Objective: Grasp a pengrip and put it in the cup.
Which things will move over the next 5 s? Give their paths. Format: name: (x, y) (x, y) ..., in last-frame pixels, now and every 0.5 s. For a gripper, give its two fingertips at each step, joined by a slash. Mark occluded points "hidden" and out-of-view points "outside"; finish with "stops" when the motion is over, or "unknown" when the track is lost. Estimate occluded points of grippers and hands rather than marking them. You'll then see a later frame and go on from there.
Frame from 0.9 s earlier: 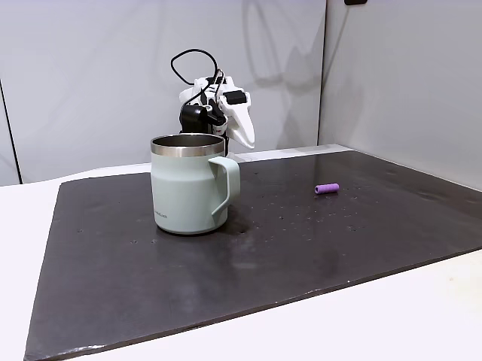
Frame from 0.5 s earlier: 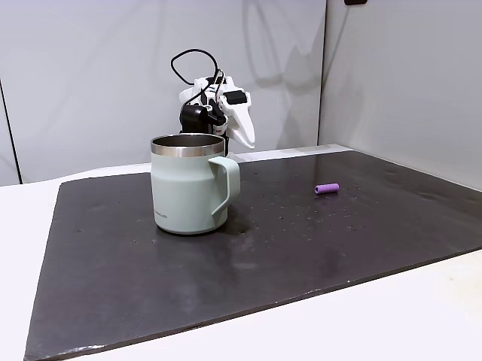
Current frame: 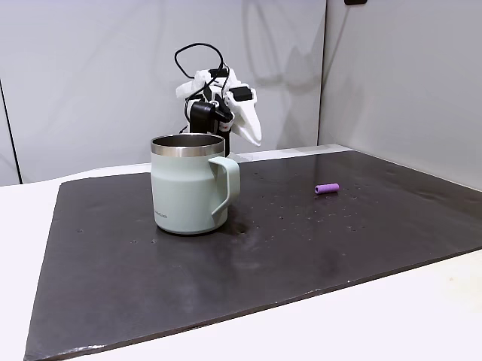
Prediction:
purple pen grip: (327, 189) (327, 189) (327, 189) (327, 189) (327, 189) (325, 188) (323, 147) (320, 107) (264, 90) (210, 78) (173, 86)
white robot gripper: (260, 143)/(257, 145) (281, 122)/(275, 123) (314, 133)/(302, 133) (335, 165)/(320, 160) (340, 191)/(325, 182) (332, 193)/(323, 185) (329, 150)/(321, 144) (327, 107)/(319, 104) (270, 91)/(265, 88) (216, 80)/(214, 77) (179, 85)/(180, 82)

